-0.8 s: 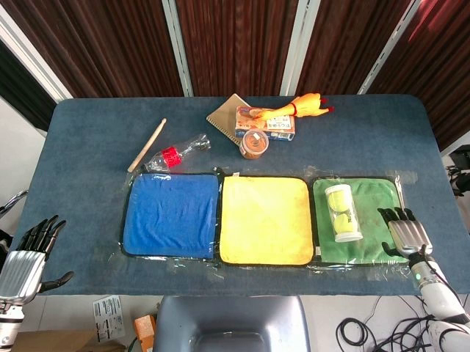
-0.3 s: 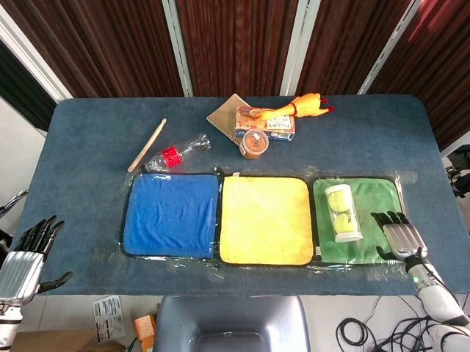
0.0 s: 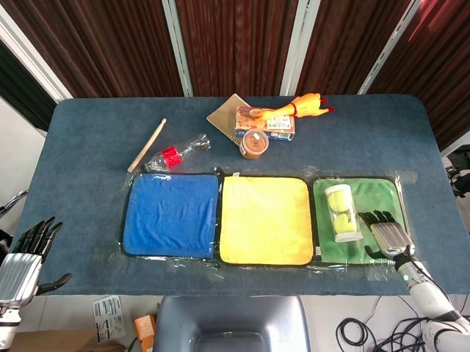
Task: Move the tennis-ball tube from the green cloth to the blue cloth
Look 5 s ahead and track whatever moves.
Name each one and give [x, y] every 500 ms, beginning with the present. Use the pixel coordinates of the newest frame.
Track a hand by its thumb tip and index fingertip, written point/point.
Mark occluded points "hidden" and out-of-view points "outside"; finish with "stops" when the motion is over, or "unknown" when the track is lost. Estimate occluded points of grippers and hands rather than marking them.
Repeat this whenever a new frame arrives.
clear tennis-ball tube: [343, 213] [325, 215] [297, 216] [278, 217] [257, 218] [238, 218] [220, 219] [207, 220] [196, 220] [186, 220] [184, 220]
left robot hand: [70, 274]/[62, 223] [69, 274]/[61, 223] [67, 275]/[58, 224] [66, 275]/[56, 224] [62, 275]/[51, 224] [61, 275]/[49, 224] [59, 276]/[45, 224] [55, 277]/[39, 225] [51, 279]/[34, 226] stops
right robot hand: [366, 246]/[358, 213] [347, 246]/[338, 213] [325, 248]/[314, 215] [306, 248]/[292, 216] [286, 252]/[269, 220] [269, 253]/[252, 222] [253, 253]/[236, 223] [240, 253]/[223, 223] [227, 254]/[210, 224] [219, 252]/[201, 224] [222, 249]/[201, 221]

